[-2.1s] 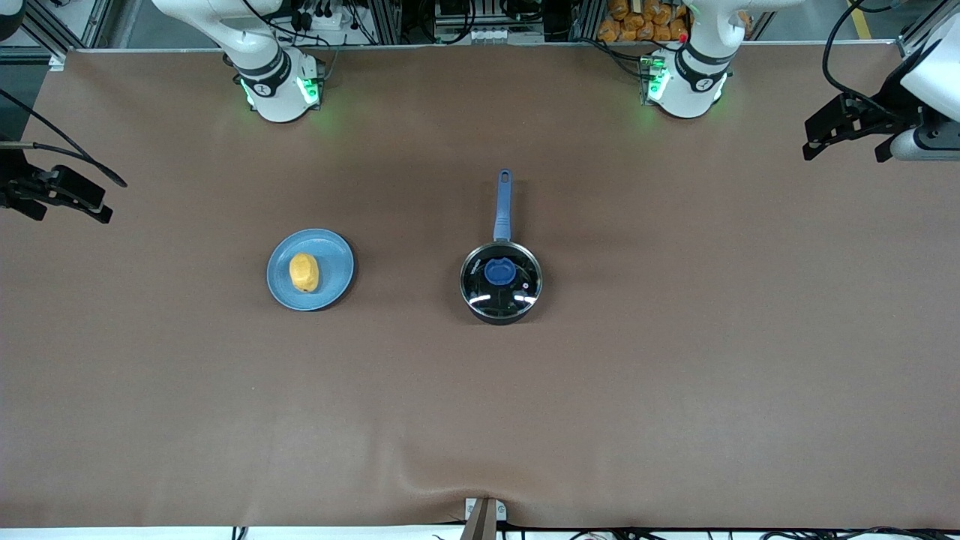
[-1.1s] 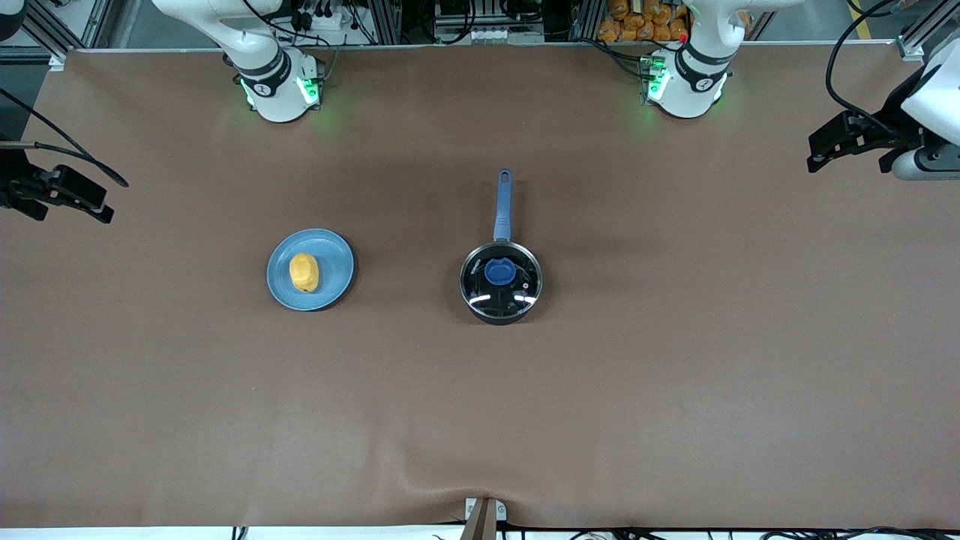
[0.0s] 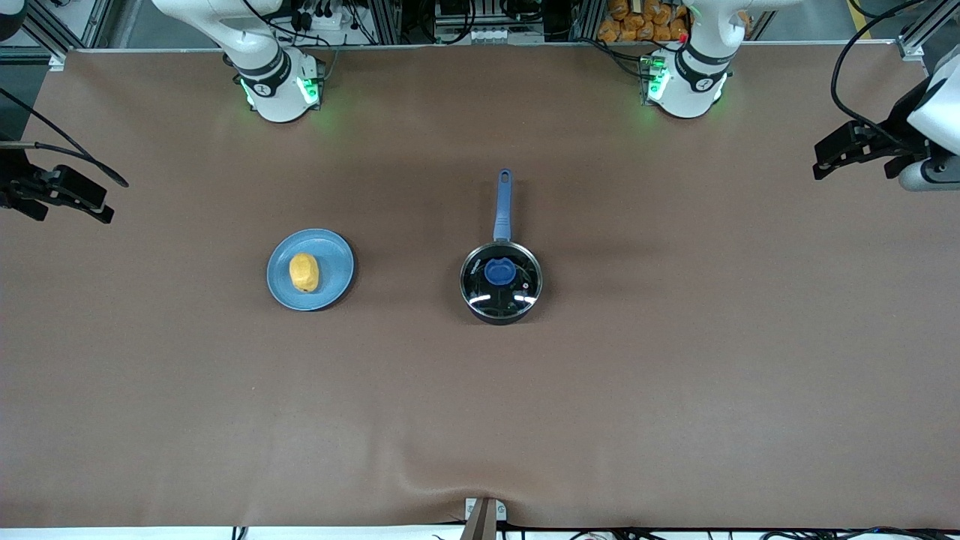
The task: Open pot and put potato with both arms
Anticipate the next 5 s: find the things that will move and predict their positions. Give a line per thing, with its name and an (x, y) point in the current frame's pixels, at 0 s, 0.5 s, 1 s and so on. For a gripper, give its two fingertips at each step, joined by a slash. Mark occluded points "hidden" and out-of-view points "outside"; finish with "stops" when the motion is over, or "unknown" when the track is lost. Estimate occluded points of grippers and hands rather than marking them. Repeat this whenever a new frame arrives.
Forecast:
robot's left gripper: (817, 176)/(883, 174) (807, 180)/(872, 179) (759, 193)/(823, 195) (669, 223)/(727, 224) (553, 248)/(605, 245) (507, 264)/(555, 262) (486, 273)/(532, 272) (468, 273)/(513, 273) (478, 280)/(523, 282) stops

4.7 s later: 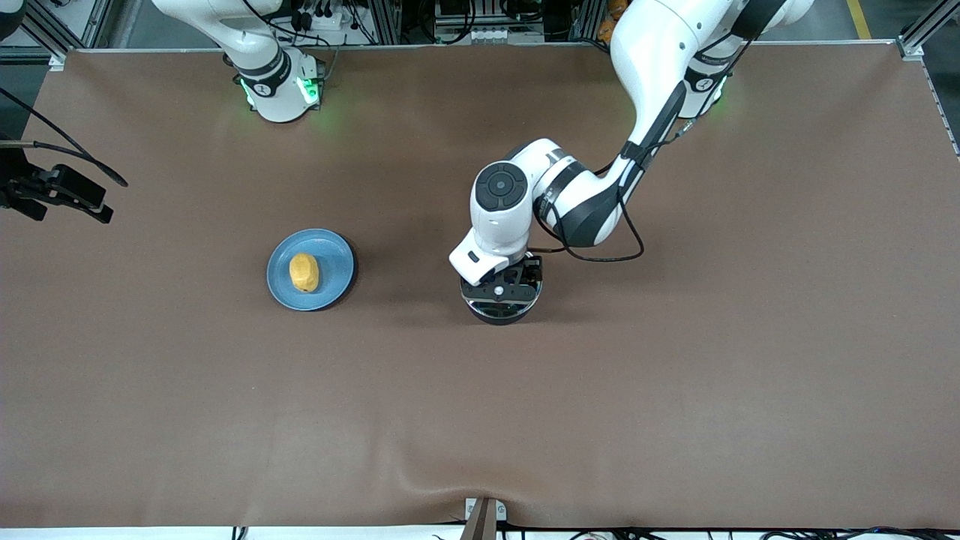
glass lid with blue knob: (501, 279) (501, 279) (501, 279) (501, 279) (547, 286) (595, 293) (645, 300) (672, 311) (682, 318) (693, 322) (690, 324)
robot's left gripper: (479, 280)/(522, 282) (476, 274)/(518, 276) (478, 272)/(520, 275) (486, 274)/(515, 277) (503, 290)/(535, 291) (567, 287)/(602, 289) (640, 298)/(674, 300) (661, 310)/(692, 311) (669, 314)/(699, 314) (683, 320)/(712, 321) (680, 321)/(709, 322)
robot's right gripper: (45, 215)/(107, 217) (45, 215)/(107, 217) (45, 215)/(107, 217) (45, 215)/(107, 217) (46, 215)/(107, 217) (58, 216)/(118, 217) (152, 246)/(205, 243) (220, 264)/(267, 264) (259, 275)/(301, 273) (276, 279)/(315, 276) (280, 281)/(317, 278)

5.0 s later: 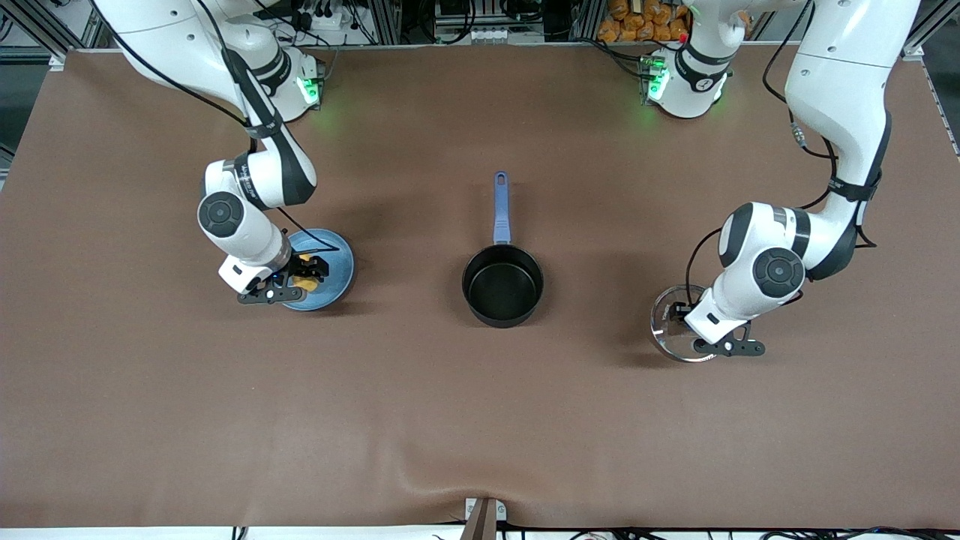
yellow potato: (305, 272) (298, 265) (292, 259) (288, 255) hidden hidden hidden hidden hidden hidden hidden
robot's left gripper: (680, 321)/(709, 322) (678, 323)/(707, 324) (679, 323)/(708, 324) (685, 328)/(728, 329) (721, 296)/(773, 295) (763, 254)/(824, 251) (778, 249)/(839, 245) (772, 240)/(832, 238) (771, 240)/(831, 238) stops
robot's right gripper: (280, 282)/(318, 278) (290, 282)/(312, 280) (280, 273)/(304, 271) (308, 259)/(335, 258) (410, 247)/(437, 248) (473, 265)/(498, 267) (476, 286)/(500, 288) (484, 292)/(508, 294) stops

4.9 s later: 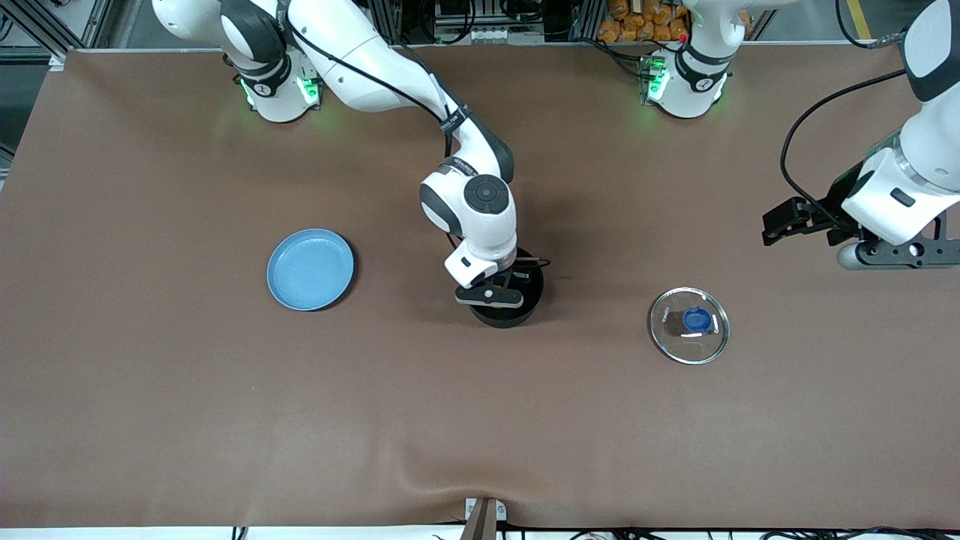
robot's left gripper: (767, 241)/(826, 240) (760, 241)/(819, 241) (757, 241)/(816, 241) (742, 239)/(800, 239) (727, 240)/(784, 243) (730, 241)/(787, 243) (734, 242)/(791, 244) (734, 242)/(791, 244) (735, 241)/(792, 243) (733, 241)/(790, 243) (728, 244)/(785, 247)
robot's right gripper: (485, 296)/(508, 298) (480, 295)/(513, 298) (477, 291)/(510, 294) (410, 254)/(451, 261) (236, 203)/(286, 205) (112, 171)/(174, 170) (77, 164)/(139, 165) (72, 183)/(131, 183) stops

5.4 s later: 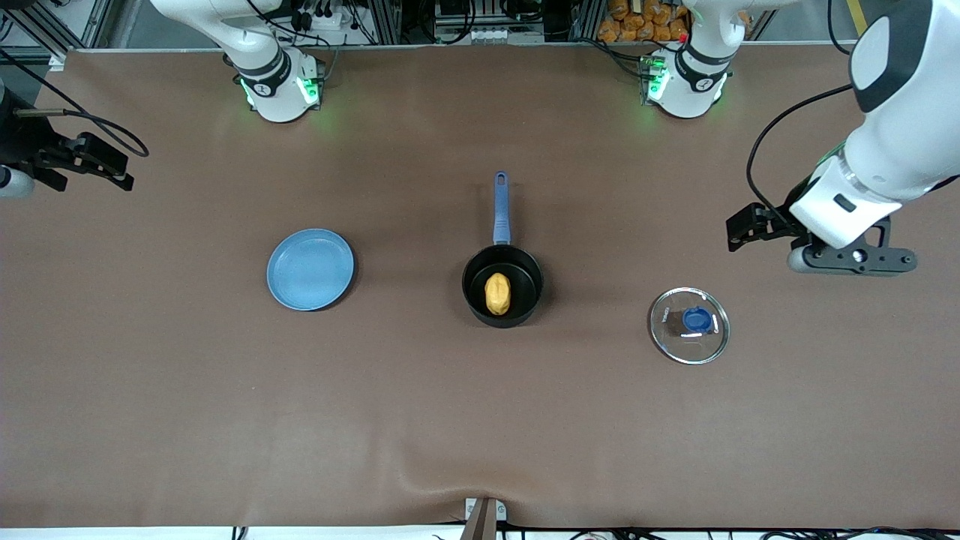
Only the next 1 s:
robot's left gripper: (732, 247)/(790, 250) (741, 248)/(801, 250) (762, 250)/(825, 250)

